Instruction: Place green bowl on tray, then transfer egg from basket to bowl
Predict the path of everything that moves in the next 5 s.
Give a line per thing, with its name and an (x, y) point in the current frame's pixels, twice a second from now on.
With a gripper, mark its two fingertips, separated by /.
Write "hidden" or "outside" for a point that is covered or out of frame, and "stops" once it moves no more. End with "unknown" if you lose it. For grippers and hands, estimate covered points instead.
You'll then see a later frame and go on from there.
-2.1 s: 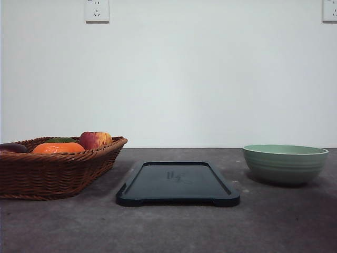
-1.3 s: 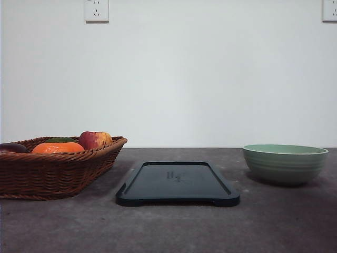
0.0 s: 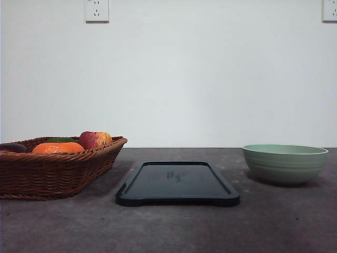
green bowl: (285, 164) (285, 164) (285, 164) (285, 164) (285, 164) (285, 164) (284, 151) (267, 135) (228, 143) (188, 151) (174, 156)
robot's left gripper: outside outside outside/(11, 95) outside/(12, 94) stops
robot's right gripper: outside (322, 93)/(322, 93) (312, 97)/(332, 103) (315, 83)/outside (311, 100)/(333, 105) (312, 150)/(333, 154) (323, 163)/(323, 163) (280, 108)/(280, 108) (204, 124)/(204, 124) (200, 149)/(200, 149) (191, 158)/(205, 160)

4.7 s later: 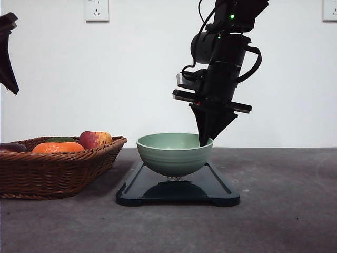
green bowl: (175, 154) (173, 157) (172, 160) stops
robot's left gripper: outside/(13, 93) outside/(13, 93) outside/(12, 94) outside/(12, 94) outside/(14, 93) (21, 102)/(43, 98) (43, 145)/(67, 145) (46, 161)/(69, 161) (47, 161)/(70, 161) (47, 163)/(70, 164) (47, 167)/(68, 167)
robot's right gripper: (199, 151)/(199, 151) (189, 152)/(204, 154) (185, 108)/(199, 112) (218, 105)/(233, 108) (265, 125)/(283, 127) (269, 122)/(287, 124) (269, 122)/(287, 124) (269, 121)/(287, 123) (268, 120)/(286, 122) stops

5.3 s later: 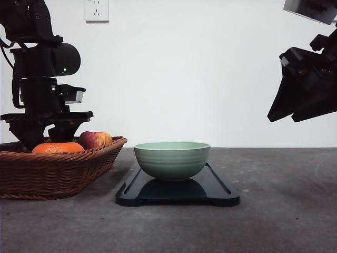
brown egg: hidden (48, 145) (111, 85) (168, 106) hidden hidden hidden hidden hidden hidden hidden
robot's left gripper: (51, 168)/(62, 168) (52, 144)/(63, 144) (119, 86)/(128, 82) (173, 110)/(183, 108) (183, 152)/(193, 151) (178, 169)/(194, 169) (173, 159)/(191, 159) (145, 115)/(162, 112) (98, 86)/(115, 82) (24, 109)/(45, 104) (18, 118)/(19, 118)
robot's right gripper: (268, 119)/(285, 121) (268, 119)/(285, 121) (267, 119)/(285, 121) (267, 119)/(285, 121) (267, 119)/(285, 121) (267, 119)/(285, 121) (267, 119)/(285, 121) (267, 119)/(285, 121) (267, 119)/(285, 121) (267, 119)/(285, 121) (274, 121)/(275, 121)

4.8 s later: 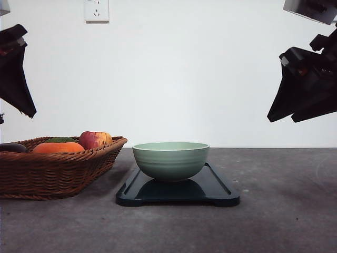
robot's left gripper: (8, 119)/(29, 115) (18, 118)/(19, 118) (5, 102)/(6, 102) outside outside outside stops
robot's right gripper: (268, 119)/(285, 121) (271, 117)/(273, 118) (271, 117)/(273, 118) (271, 117)/(273, 118) (271, 117)/(273, 118) (271, 117)/(273, 118) (281, 101)/(283, 101) outside outside stops

